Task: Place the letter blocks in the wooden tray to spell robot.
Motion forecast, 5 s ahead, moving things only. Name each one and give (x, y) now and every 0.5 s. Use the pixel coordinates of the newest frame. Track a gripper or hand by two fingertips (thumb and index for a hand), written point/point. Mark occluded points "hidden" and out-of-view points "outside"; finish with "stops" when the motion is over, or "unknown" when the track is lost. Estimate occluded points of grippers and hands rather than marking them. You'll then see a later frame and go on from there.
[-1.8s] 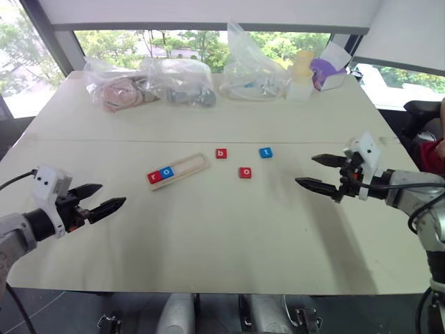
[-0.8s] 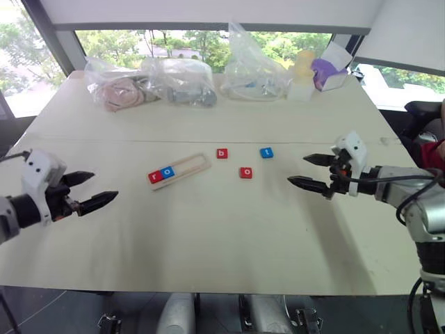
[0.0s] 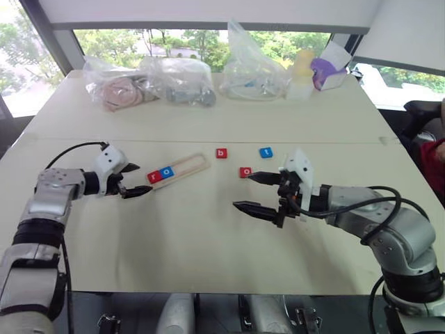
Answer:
wooden tray: (178, 172) (181, 171) (182, 171) (195, 188) (200, 194) (197, 194) stops
red letter r block: (154, 177) (156, 177) (160, 177) (171, 187) (176, 191) (173, 190) (168, 192) stops
blue letter o block: (166, 173) (169, 172) (172, 172) (184, 186) (189, 191) (186, 191) (182, 192) (179, 192) (181, 192) stops
red letter b block: (221, 153) (223, 154) (224, 155) (223, 154) (223, 154) (220, 153) (215, 153) (213, 153) (218, 148) (277, 182) (275, 200)
blue letter t block: (266, 152) (268, 153) (268, 154) (268, 153) (267, 153) hidden (257, 151) stops
left gripper: (140, 167)/(153, 188) (151, 170)/(162, 190) (154, 172)/(165, 189) (168, 179)/(171, 201) (173, 180)/(173, 205) (147, 178)/(149, 204) (133, 159)/(146, 178) (132, 148)/(152, 161) (146, 155)/(165, 172) (176, 166)/(190, 190) (181, 166)/(193, 191)
right gripper: (247, 176)/(232, 203) (253, 170)/(236, 196) (258, 167)/(241, 191) (273, 171)/(254, 191) (279, 174)/(258, 192) (254, 157)/(232, 170) (233, 147)/(214, 158) (223, 149)/(205, 157) (223, 146)/(211, 151) (283, 179)/(270, 186) (281, 197)/(268, 204)
human hand on the left: outside outside (393, 104)/(375, 97) (387, 111)/(380, 105) (382, 112)/(379, 107) (377, 111)/(372, 105) (386, 93)/(377, 89) (415, 128)/(405, 123) (429, 161)/(419, 154) (422, 161)/(412, 154) (420, 162)/(411, 156)
human hand on the right: outside outside outside outside outside outside outside (442, 165)/(437, 172) (438, 166)/(434, 173) (427, 169)/(426, 177) (427, 171)/(425, 179)

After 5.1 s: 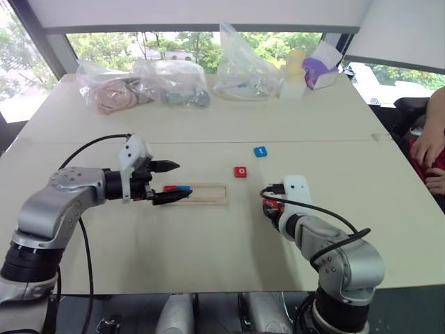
red letter b block: (271, 202) (270, 204) (270, 204) (269, 203) (264, 200) (262, 198) (263, 198) (254, 199) (200, 186) (198, 181) (199, 185)
left gripper: (180, 166)/(193, 191) (179, 173)/(188, 201) (173, 188)/(176, 220) (169, 193)/(172, 228) (163, 197)/(165, 230) (162, 194)/(165, 226) (162, 199)/(167, 231) (154, 197)/(162, 227) (127, 188)/(136, 215) (126, 190)/(135, 217) (128, 188)/(138, 215)
right gripper: (277, 200)/(264, 206) (304, 158)/(274, 172) (286, 188)/(278, 215) (276, 195)/(272, 214) (269, 203)/(267, 207) (273, 181)/(271, 207) (260, 185)/(268, 208) (252, 192)/(257, 204) (202, 179)/(201, 192) (201, 175)/(198, 187) (202, 180)/(199, 191)
human hand on the left: (420, 163)/(412, 157) (420, 163)/(412, 157) (421, 163)/(412, 157) (399, 130)/(386, 125) (376, 117)/(368, 113) (391, 134)/(385, 127) (389, 132)/(380, 125) (387, 134)/(378, 126) (391, 130)/(382, 122) (389, 128)/(380, 120) (388, 127)/(379, 120)
human hand on the right: (427, 171)/(426, 180) (428, 171)/(426, 180) (428, 171)/(426, 179) (441, 183)/(436, 193) outside (436, 187)/(431, 191) (437, 192)/(432, 195) (437, 195)/(433, 199) (441, 193)/(437, 197) (439, 191)/(435, 194) (439, 190)/(434, 193)

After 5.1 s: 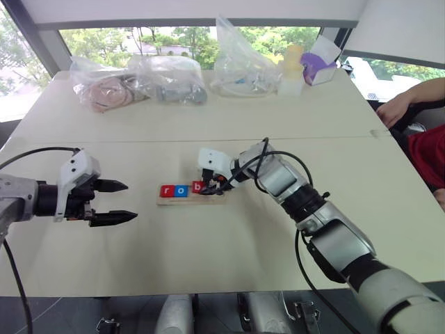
red letter o block: hidden hidden hidden (238, 170) (240, 170) (237, 168) (269, 183) (264, 199) (264, 200) (265, 200) (261, 197)
left gripper: (129, 187)/(138, 214) (131, 185)/(140, 212) (133, 188)/(143, 214) (161, 158)/(173, 184) (158, 154)/(172, 180) (157, 159)/(171, 184) (172, 166)/(182, 193) (177, 169)/(185, 198) (176, 185)/(179, 219) (177, 200)/(180, 235) (171, 198)/(175, 231)
right gripper: (202, 181)/(199, 193) (200, 182)/(195, 200) (198, 159)/(193, 187) (272, 148)/(248, 165) (252, 162)/(229, 175) (243, 164)/(230, 171) (275, 177)/(258, 182) (277, 182)/(249, 194) (280, 168)/(268, 196) (268, 189)/(266, 217) (266, 192)/(264, 205)

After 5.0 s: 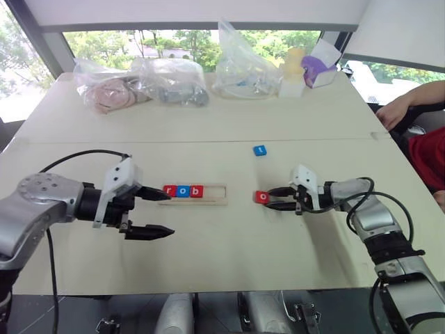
red letter r block: (170, 191) (169, 191) (169, 191) (170, 189) (179, 177) stops
blue letter o block: (183, 191) (182, 191) (183, 191) (184, 190) (189, 184) stops
red letter o block: (261, 197) (236, 191) (218, 189) (213, 190) (213, 196) (213, 196) (213, 196) (209, 200) stops
left gripper: (171, 198)/(175, 231) (158, 198)/(163, 229) (151, 198)/(156, 228) (152, 197)/(159, 226) (152, 196)/(159, 225) (155, 191)/(163, 220) (155, 190)/(163, 219) (157, 189)/(166, 217) (165, 176)/(175, 204) (169, 163)/(180, 191) (170, 170)/(180, 199)
right gripper: (266, 192)/(264, 205) (241, 186)/(238, 199) (222, 183)/(220, 196) (218, 183)/(215, 198) (211, 167)/(205, 194) (232, 147)/(220, 173) (230, 164)/(220, 190) (232, 163)/(221, 188) (263, 141)/(240, 154) (267, 145)/(249, 153) (271, 153)/(259, 159)
human hand on the right: (438, 192)/(433, 195) (436, 194)/(431, 191) (436, 196)/(430, 189) (436, 196)/(430, 189) (436, 196)/(430, 189) (436, 196)/(430, 189) (436, 196)/(430, 189) (436, 196)/(430, 190) (437, 196)/(431, 190) (434, 194)/(428, 188) (432, 193)/(426, 187)

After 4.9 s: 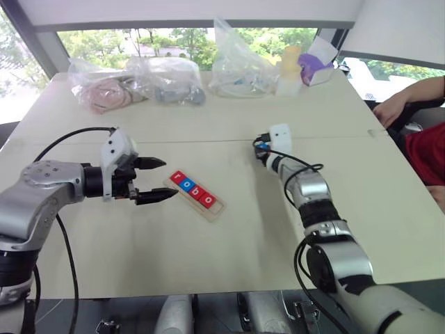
blue letter t block: (263, 148) (277, 186) (274, 196) (271, 196) (270, 195) (266, 191) (238, 198) (229, 200) (222, 203) (215, 204) (215, 204)
left gripper: (167, 164)/(179, 191) (184, 197)/(187, 230) (184, 191)/(187, 224) (182, 190)/(181, 224) (174, 195)/(173, 229) (164, 196)/(165, 229) (159, 189)/(163, 220) (164, 189)/(168, 219) (163, 191)/(168, 221) stops
right gripper: (268, 145)/(256, 152) (283, 183)/(269, 186) (284, 188)/(259, 192) (290, 174)/(282, 200) (281, 182)/(276, 202) (270, 185)/(267, 198) (245, 193)/(236, 205) (235, 196)/(226, 208) (228, 198)/(219, 210) (222, 198)/(213, 210) (222, 181)/(206, 205)

